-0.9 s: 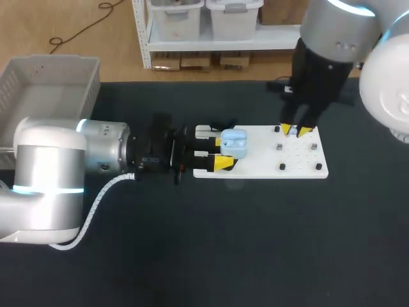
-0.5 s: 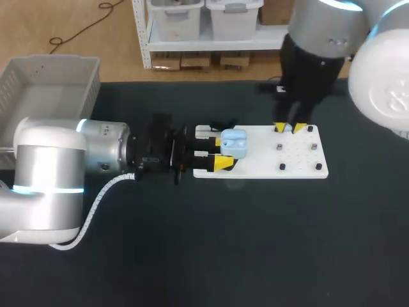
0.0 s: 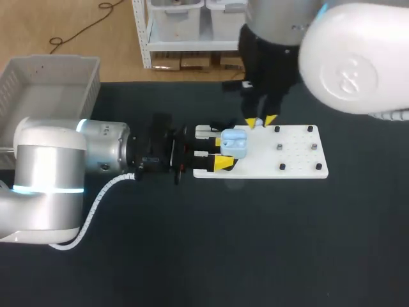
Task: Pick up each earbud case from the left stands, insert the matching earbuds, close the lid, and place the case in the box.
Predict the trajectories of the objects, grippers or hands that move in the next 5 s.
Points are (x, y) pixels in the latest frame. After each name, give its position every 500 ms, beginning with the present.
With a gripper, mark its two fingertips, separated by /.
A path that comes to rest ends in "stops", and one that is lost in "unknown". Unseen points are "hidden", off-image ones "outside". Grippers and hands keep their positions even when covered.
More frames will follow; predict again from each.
light blue earbud: (259, 122) (239, 125) (229, 131) (231, 135) (230, 135) (229, 135) (229, 136) (229, 138) (229, 138) (229, 140) (229, 142)
robot's right gripper: (254, 125)/(263, 124) (235, 128)/(244, 126) (225, 134)/(234, 133) (227, 137)/(236, 136) (227, 137)/(236, 136) (225, 137)/(233, 136) (225, 141)/(233, 139) (225, 143)/(233, 142) (225, 144)/(233, 142) (223, 144)/(234, 142) (214, 142)/(238, 138)

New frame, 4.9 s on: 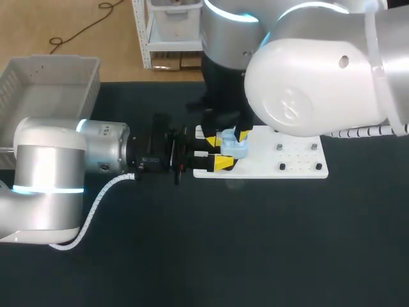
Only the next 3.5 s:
light blue earbud case: (234, 145) (234, 145) (234, 145) (234, 145) (234, 147) (194, 132) (145, 111) (95, 91)
robot's left gripper: (232, 150)/(232, 158) (232, 150)/(232, 158) (232, 150)/(232, 158) (232, 150)/(232, 158) (232, 150)/(232, 158) (219, 137)/(220, 145) (162, 107)/(164, 115) (91, 95)/(96, 100)
robot's right gripper: (215, 143)/(237, 139) (221, 119)/(267, 119) (243, 113)/(288, 117) (239, 131)/(284, 134) (237, 133)/(283, 135) (260, 110)/(306, 118) (276, 113)/(321, 123) (276, 114)/(321, 123)

